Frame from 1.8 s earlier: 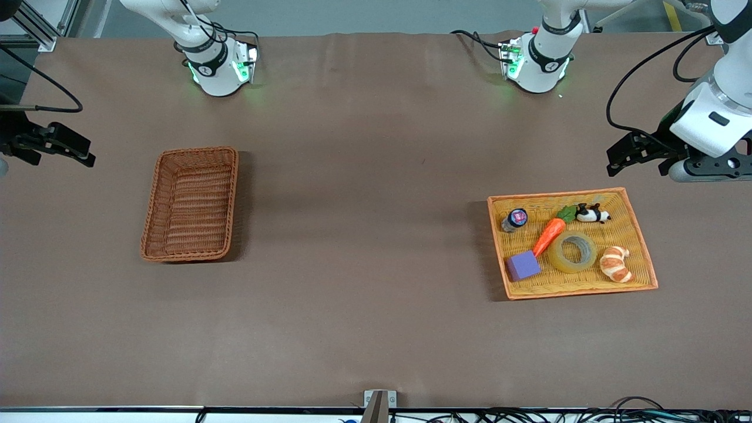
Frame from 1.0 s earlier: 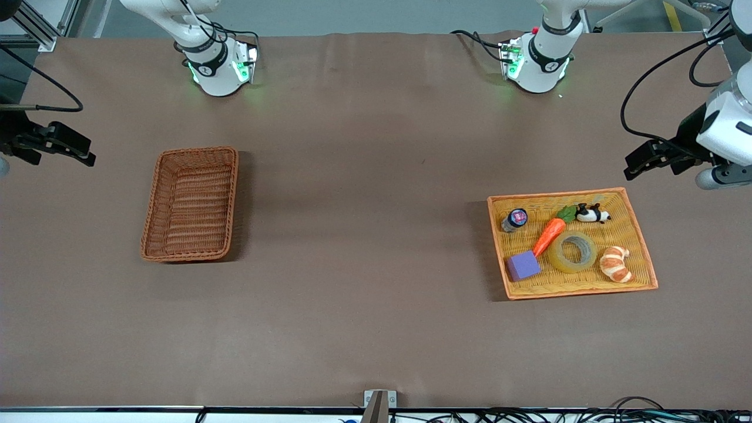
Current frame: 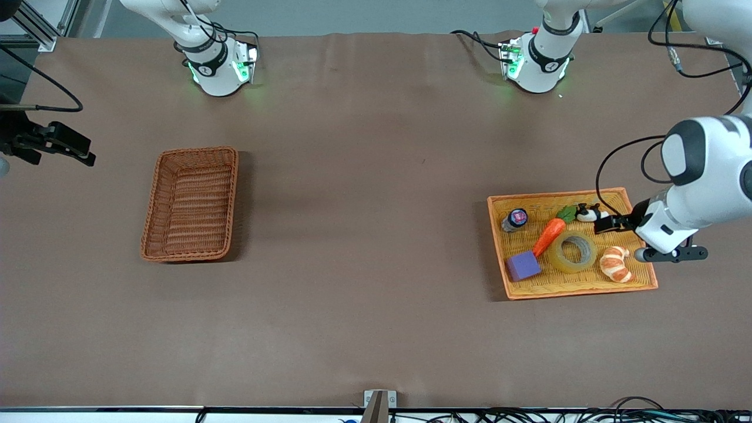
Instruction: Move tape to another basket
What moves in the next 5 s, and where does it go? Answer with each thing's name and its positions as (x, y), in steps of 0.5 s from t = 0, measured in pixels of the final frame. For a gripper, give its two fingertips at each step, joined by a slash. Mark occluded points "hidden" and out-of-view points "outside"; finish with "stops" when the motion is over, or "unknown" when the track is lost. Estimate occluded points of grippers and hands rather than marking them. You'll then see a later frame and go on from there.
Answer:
yellowish tape roll: (572, 251) (572, 251) (572, 251) (579, 247) (548, 234) (462, 217) (379, 210) (334, 213) (328, 218) stops
robot's left gripper: (597, 231)/(632, 229) (583, 249)/(614, 247) (573, 252)/(594, 251) (589, 252)/(596, 252) (584, 235)/(592, 235) (475, 217)/(483, 218) (387, 214)/(394, 215) (341, 216)/(348, 218) (327, 220)/(343, 225) (352, 216)/(386, 224) (462, 217)/(507, 221)
robot's right gripper: (41, 160)/(91, 161) (42, 159)/(92, 161) (42, 159)/(92, 161) (42, 159)/(92, 161) (42, 159)/(92, 161) (41, 159)/(91, 161) (41, 159)/(91, 161) (38, 159)/(88, 161) (37, 163)/(87, 165) (51, 169)/(100, 169) (147, 213)/(188, 208)

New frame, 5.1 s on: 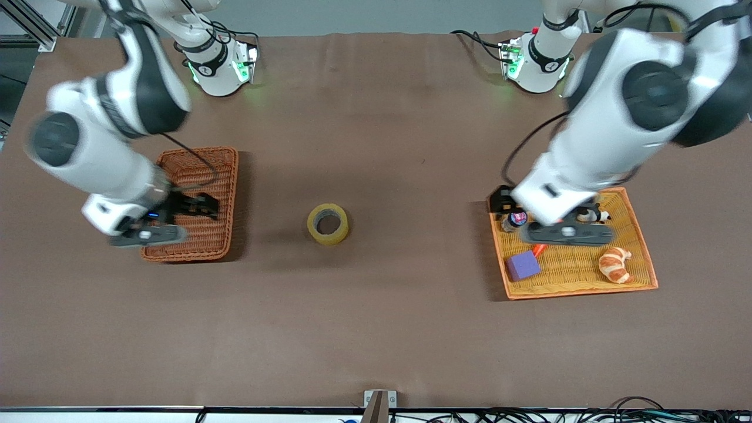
yellowish tape roll: (328, 223) (328, 223) (328, 223) (328, 223) (325, 228) (299, 231) (223, 220) (185, 207) (199, 201) stops
robot's left gripper: (496, 216)/(542, 219) (580, 211)/(626, 208) (598, 181)/(646, 179) (586, 182)/(633, 182) stops
robot's right gripper: (174, 221)/(214, 216) (268, 225)/(301, 222) (293, 228)/(324, 224) (297, 232)/(325, 229) (309, 232)/(316, 232) (277, 236)/(285, 237) (171, 227)/(180, 227) (162, 214)/(170, 213) (178, 207)/(186, 205) (170, 210)/(185, 208) (130, 224)/(167, 221)

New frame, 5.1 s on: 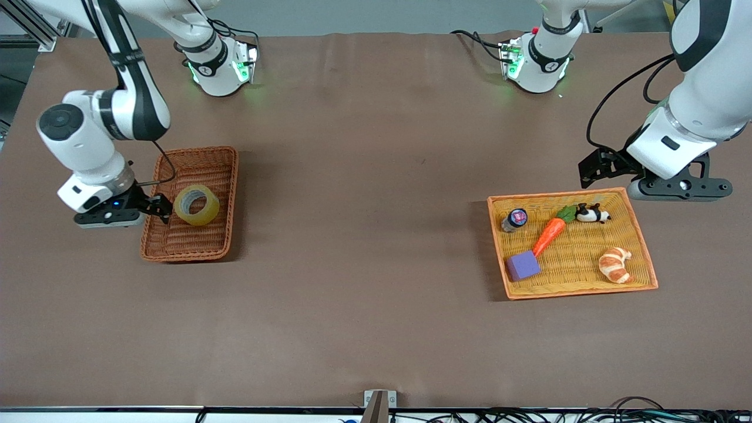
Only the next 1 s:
robot's left gripper: (584, 185)/(631, 186) (586, 183)/(633, 183) (586, 163)/(634, 162)
robot's right gripper: (127, 224)/(164, 221) (96, 198)/(139, 199) (31, 143)/(84, 146)

